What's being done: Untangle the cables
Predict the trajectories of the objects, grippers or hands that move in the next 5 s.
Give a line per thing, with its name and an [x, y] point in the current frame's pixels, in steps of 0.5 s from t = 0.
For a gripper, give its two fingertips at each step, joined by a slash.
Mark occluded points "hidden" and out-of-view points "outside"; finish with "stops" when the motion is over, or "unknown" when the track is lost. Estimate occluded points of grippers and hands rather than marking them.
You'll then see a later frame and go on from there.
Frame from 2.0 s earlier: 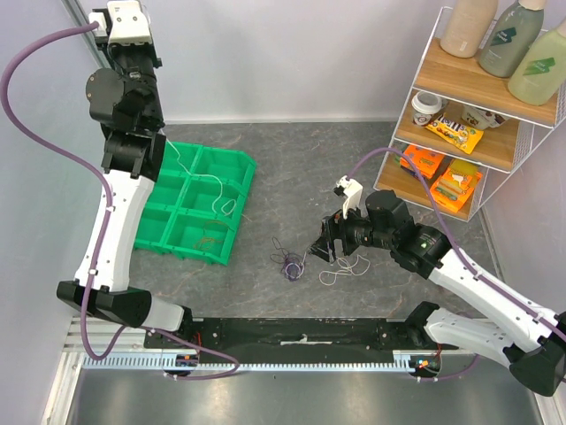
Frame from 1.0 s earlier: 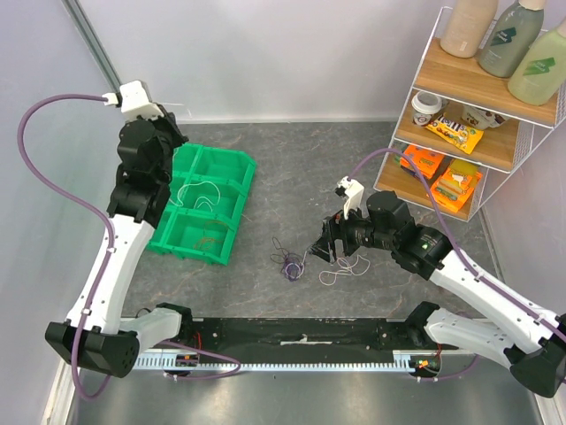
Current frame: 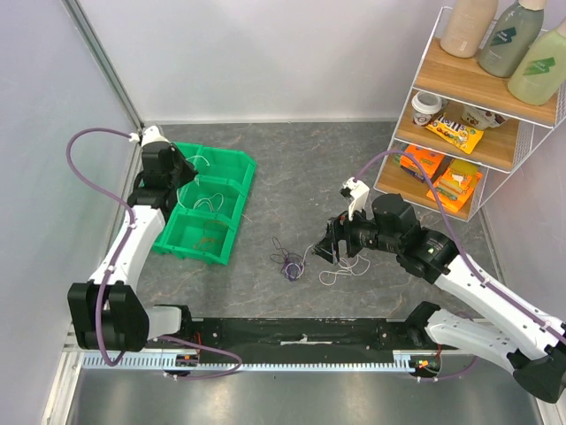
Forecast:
white cable: [201, 189] [205, 198] [207, 199] [208, 199] [208, 199] [208, 199] hidden [208, 199] stops
white cable: [331, 266] [331, 266] [331, 266] [331, 266] [329, 260] [323, 237] [325, 209] [332, 182] [337, 167] [336, 161] [316, 160]
purple cable: [292, 267] [292, 267] [292, 267] [292, 267] [292, 267] [292, 267] [290, 266] [288, 266] [287, 265] [291, 264] [305, 259]
robot's left gripper: [191, 165]/[191, 165] [201, 196]/[201, 196] [196, 189]/[213, 176] [301, 241]/[314, 242] [312, 254]/[324, 260] [316, 235]/[320, 237] [315, 171]/[334, 189] [343, 183]/[345, 187] [338, 197]/[338, 197] [332, 137]/[332, 137] [339, 93]/[339, 93]
robot's right gripper: [312, 249]/[329, 235] [312, 249]/[329, 235] [325, 246]/[349, 237] [349, 257]/[369, 255] [346, 266]/[360, 268] [345, 228]/[345, 228] [343, 161]/[343, 161] [356, 113]/[356, 113] [424, 63]/[425, 61] [398, 103]/[428, 100] [334, 182]/[347, 162]

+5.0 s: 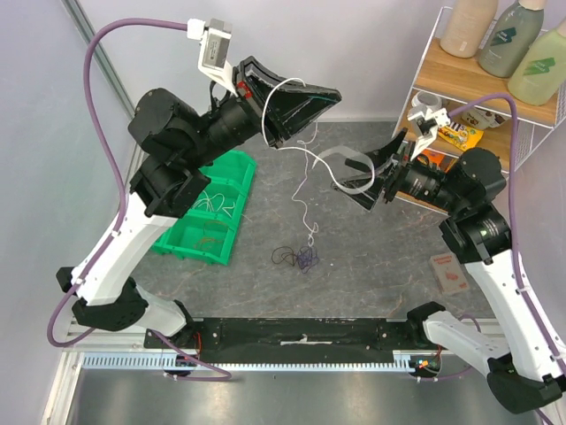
white cable: [314, 160] [286, 166] [261, 148] [238, 147] [242, 161] [215, 148] [201, 160] [203, 174] [208, 192] [210, 196] [203, 199]
robot's left gripper: [341, 93]/[341, 93] [334, 78]/[334, 78] [307, 48]/[307, 48] [276, 24]/[276, 24] [256, 34]/[256, 34] [206, 79]/[206, 79] [191, 89]/[191, 89] [194, 121]/[194, 121] [209, 173]/[209, 173] [213, 186]/[213, 186] [184, 196]/[193, 192]
robot's right gripper: [333, 180]/[345, 160] [299, 177]/[301, 169] [284, 219]/[284, 219] [295, 252]/[295, 252] [315, 246]/[315, 246] [334, 242]/[334, 242] [340, 241]/[340, 241] stops

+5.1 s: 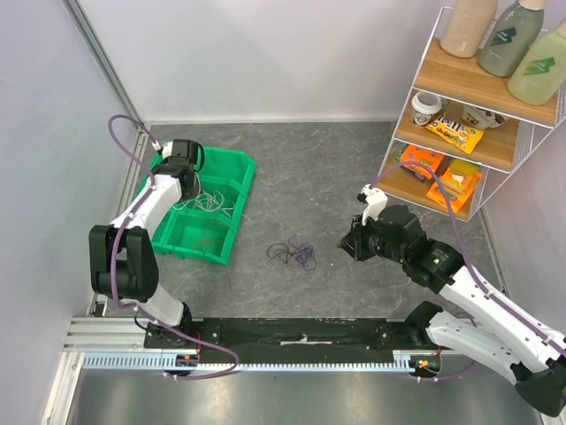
dark brown cable: [284, 251] [284, 251] [284, 251] [284, 251] [284, 251] [284, 251] [283, 243] [267, 194] [296, 178] [315, 167] [310, 155]
purple cable: [304, 255] [304, 255] [304, 255] [304, 255] [304, 255] [302, 253] [300, 243] [258, 240] [298, 235] [312, 234] [291, 236]
robot's left gripper: [178, 200]/[190, 195] [159, 190]/[181, 189] [183, 176]/[204, 176] [199, 189]/[212, 183] [270, 236]/[281, 235] [275, 256]/[283, 254] [281, 242]/[281, 242] [270, 162]/[270, 162] [293, 126]/[293, 126] [305, 113]/[305, 113] [321, 95]/[321, 95]
robot's right gripper: [338, 243]/[338, 243] [337, 244]/[337, 244] [336, 245]/[336, 245] [336, 245]/[336, 245] [325, 262]/[329, 260] [306, 268]/[314, 265] [309, 259]/[309, 259] [343, 250]/[343, 250] [318, 203]/[335, 190] [302, 147]/[305, 142] [307, 159]/[307, 159]

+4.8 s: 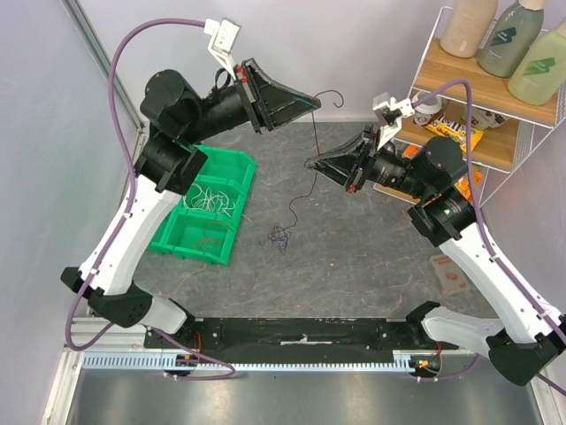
dark brown cable: [311, 164] [307, 135] [296, 107] [293, 113] [295, 112] [259, 121] [226, 123] [212, 126] [220, 141] [221, 158] [221, 158]
purple cable: [278, 238] [320, 231] [286, 215] [288, 236] [294, 247] [298, 249] stops
robot's left gripper: [318, 99]/[318, 99] [300, 61]/[300, 61] [286, 36]/[286, 36] [286, 35]/[286, 35] [276, 33]/[276, 33] [245, 40]/[245, 40] [213, 51]/[213, 51] [192, 65]/[192, 65] [196, 100]/[196, 100] [208, 151]/[208, 151] [207, 167]/[216, 160]
robot's right gripper: [307, 161]/[307, 161] [292, 180]/[292, 180] [286, 200]/[286, 199] [282, 224]/[282, 224] [299, 253]/[301, 252] [314, 244]/[323, 239] [326, 248]/[337, 243] [336, 248]/[347, 243] stops

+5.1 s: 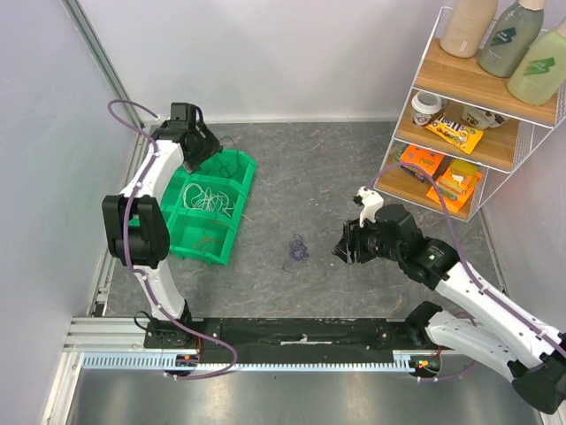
purple cable: [298, 250] [298, 250] [298, 250] [298, 250] [298, 251] [295, 253] [297, 227] [303, 212] [303, 216] [304, 219] [304, 220]
robot's left gripper: [201, 167]/[219, 152] [240, 207]/[252, 200] [275, 257]/[281, 256] [276, 246]/[288, 244] [277, 226]/[290, 227] [263, 236]/[276, 236] [286, 229]/[295, 232] [293, 222]/[298, 228] [298, 194]/[303, 195] [300, 205]/[305, 206] [301, 206]/[303, 207]
robot's right gripper: [333, 250]/[345, 245] [315, 260]/[324, 256] [292, 244]/[300, 241] [292, 235]/[292, 235] [291, 230]/[304, 224] [298, 248]/[298, 248] [299, 222]/[299, 222] [306, 206]/[306, 206] [305, 209]/[305, 209] stops

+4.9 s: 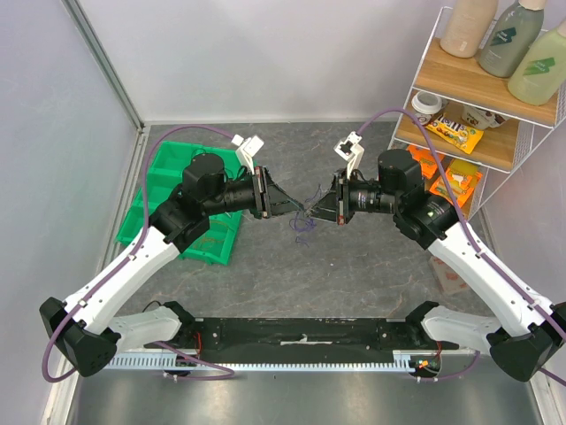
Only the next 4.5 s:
purple cable: [304, 220] [305, 220] [298, 209] [297, 191] [299, 170] [302, 161] [298, 159] [248, 166] [144, 158] [223, 178]
robot's left gripper: [301, 206]/[303, 207] [302, 207]/[302, 207] [293, 189]/[293, 189] [287, 158]/[287, 158] [287, 139]/[287, 139] [290, 131]/[290, 131] [289, 128]/[289, 128] [196, 88]/[196, 88] [132, 82]/[132, 82] [163, 86]/[163, 86]
robot's right gripper: [306, 212]/[306, 212] [306, 212]/[306, 212] [308, 223]/[323, 214] [305, 229]/[314, 219] [293, 204]/[304, 193] [288, 199]/[294, 193] [292, 195]/[292, 195] [341, 247]/[341, 247] [389, 228]/[389, 228] [285, 189]/[305, 174]

